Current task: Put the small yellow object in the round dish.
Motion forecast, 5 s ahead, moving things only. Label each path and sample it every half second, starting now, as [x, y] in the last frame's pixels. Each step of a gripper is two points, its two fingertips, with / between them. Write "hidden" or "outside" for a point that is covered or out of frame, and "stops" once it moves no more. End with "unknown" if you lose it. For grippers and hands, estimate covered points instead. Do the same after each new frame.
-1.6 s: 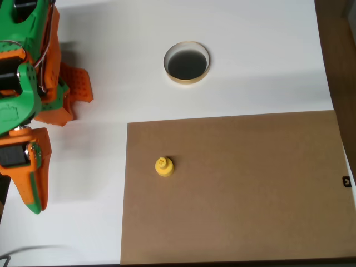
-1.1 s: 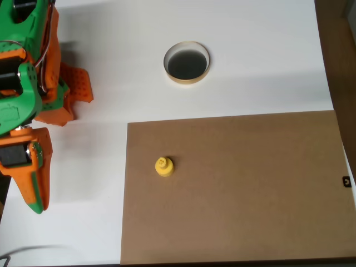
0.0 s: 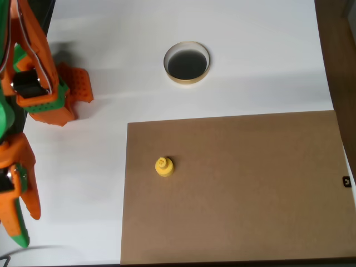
small yellow peg: [164, 167] [164, 167] [164, 167] [164, 167] [164, 167] [164, 167] [164, 165] [167, 138] [174, 96] [180, 55] [179, 50]
gripper: [38, 223]/[30, 242] [91, 198]/[101, 220] [125, 162]/[147, 178] [143, 155]/[167, 168] [154, 157]/[176, 168] [158, 162]/[176, 171] [158, 164]/[167, 169] [172, 132]/[183, 133] [179, 60]/[189, 56] [175, 60]/[184, 56] [177, 57]/[186, 53]

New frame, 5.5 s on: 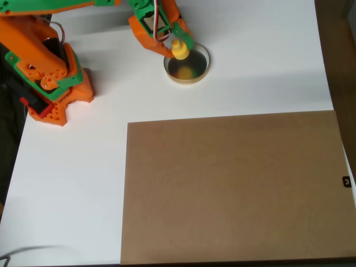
small yellow peg: [180, 50] [185, 62] stops
gripper: [175, 56]/[185, 51] [169, 64]/[184, 57] [170, 79]/[187, 70] [122, 148]/[139, 146] [63, 202]/[73, 211] [48, 221]/[53, 234] [16, 246]/[11, 263] [22, 245]/[14, 261] [57, 231]/[53, 246] [62, 215]/[58, 230] [61, 199]/[55, 212]

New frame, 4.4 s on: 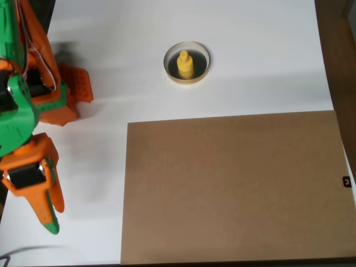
gripper: [63, 217]/[59, 232] [64, 200]/[58, 213] [63, 195]/[62, 197] [61, 194]/[61, 195] [50, 196]/[50, 196] [48, 200]/[48, 200] stops

